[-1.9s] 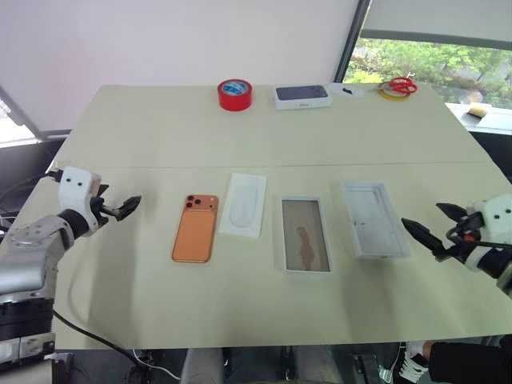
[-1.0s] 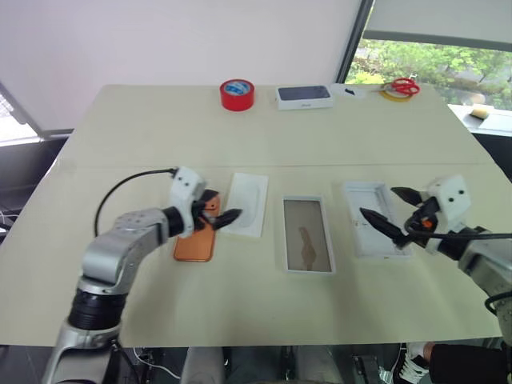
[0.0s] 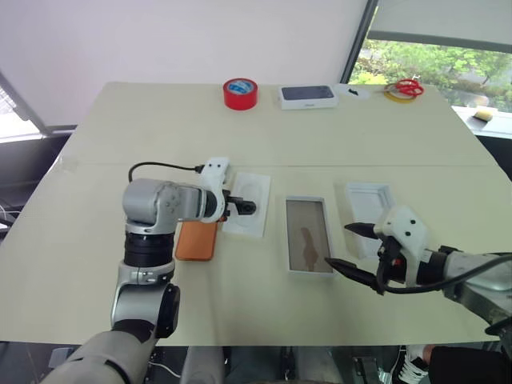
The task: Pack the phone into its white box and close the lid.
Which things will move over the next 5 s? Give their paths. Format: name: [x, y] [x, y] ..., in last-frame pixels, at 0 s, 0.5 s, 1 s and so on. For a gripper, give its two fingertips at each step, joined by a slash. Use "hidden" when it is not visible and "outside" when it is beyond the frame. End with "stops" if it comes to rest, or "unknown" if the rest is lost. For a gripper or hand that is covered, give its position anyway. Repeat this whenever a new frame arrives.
white insert tray: [244, 205] [244, 199] [243, 193] [247, 189] [257, 187] [275, 202] [283, 216] stops
white box base: [307, 235] [307, 235] [307, 235] [302, 230] [288, 222] [282, 218] stops
left gripper: [256, 207]/[233, 210] [245, 200]/[230, 203] [235, 193]/[228, 195] [233, 188]/[231, 190] [242, 188]/[240, 190] [259, 202]/[256, 204] [268, 210]/[265, 212] [257, 212]/[253, 211] [239, 226]/[231, 214] [225, 236]/[213, 216] [195, 223]/[179, 225]
right gripper: [324, 258]/[344, 226] [316, 265]/[337, 236] [307, 271]/[330, 246] [304, 265]/[324, 240] [304, 245]/[317, 218] [311, 230]/[322, 203] [315, 223]/[329, 198] [309, 215]/[322, 196] [291, 206]/[298, 195] [276, 198]/[278, 195] [239, 212]/[240, 210]

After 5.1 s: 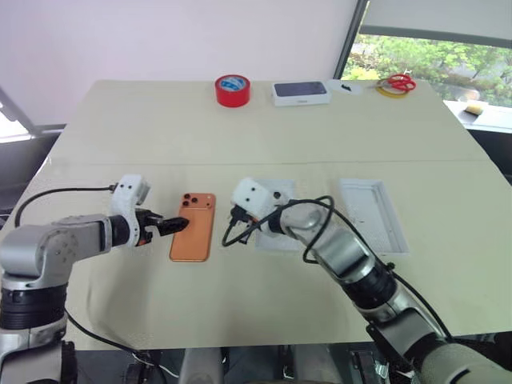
orange phone: [194, 227] [207, 229] [218, 226] [217, 224] [215, 223] [215, 221] [214, 218] [265, 215] [283, 216] stops
left gripper: [189, 221]/[172, 226] [211, 233]/[190, 236] [222, 228]/[203, 231] [231, 223]/[209, 227] [229, 220]/[210, 226] [219, 219]/[210, 224] [216, 215]/[210, 220] [267, 212]/[261, 217] [290, 211]/[277, 216] [304, 206]/[277, 213] [257, 207]/[249, 210]
right gripper: [231, 215]/[233, 213] [227, 225]/[228, 222] [234, 223]/[236, 220] [233, 224]/[235, 221] [232, 225]/[233, 223] [231, 226]/[232, 223] [236, 215]/[237, 213] [298, 212]/[300, 210] [331, 217]/[332, 214] [338, 223]/[339, 221] [329, 220]/[331, 218]

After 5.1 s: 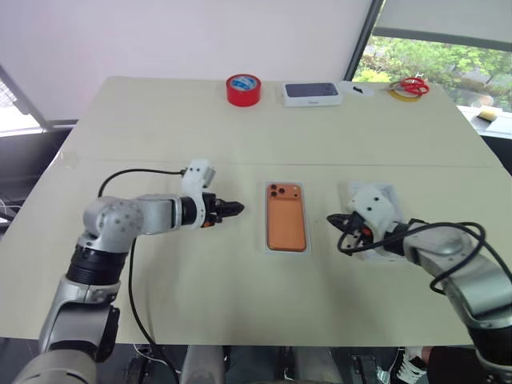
orange phone: [286, 217] [286, 217] [339, 234] [349, 239] stops
white box base: [286, 218] [286, 218] [340, 235] [350, 241] [352, 243] stops
white box lid with orange phone picture: [376, 220] [376, 220] [394, 222] [397, 223] [397, 222] [399, 222] [404, 224] [382, 209] [331, 178] [310, 232] [334, 232]
left gripper: [244, 207]/[242, 210] [265, 222]/[263, 224] [318, 243]/[316, 245] [318, 240]/[316, 242] [310, 234]/[309, 237] [295, 233]/[293, 236] [294, 246]/[293, 249] [287, 234]/[285, 237] [274, 210]/[272, 213] [281, 208]/[279, 210] [323, 219]/[322, 222]
right gripper: [326, 219]/[328, 217] [308, 226]/[310, 223] [362, 242]/[364, 239] [375, 248]/[377, 246] [380, 251]/[381, 249] [378, 235]/[392, 224] [372, 226]/[382, 228] [359, 213]/[361, 214] [317, 178]/[319, 176] [292, 226]/[294, 226] [338, 200]/[340, 201]

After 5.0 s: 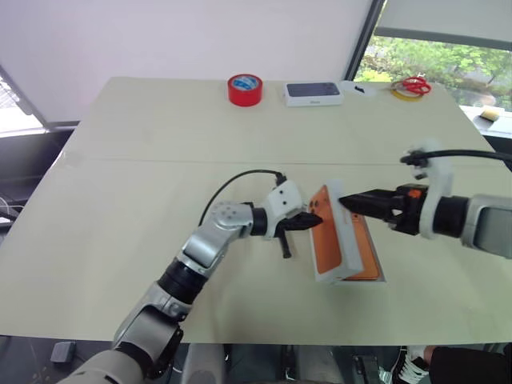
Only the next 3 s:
white box lid with orange phone picture: [334, 232] [338, 236] [339, 239] [348, 239] stops
left gripper: [323, 219]/[322, 222] [312, 215]/[311, 218] [303, 216]/[301, 218] [319, 230]/[317, 232] [330, 238]/[329, 240] [329, 226]/[328, 229] [327, 219]/[326, 222]
right gripper: [338, 200]/[340, 201] [366, 216]/[368, 215] [371, 231]/[373, 229] [372, 235]/[374, 233] [374, 238]/[376, 236] [375, 241]/[377, 239] [364, 253]/[366, 250]

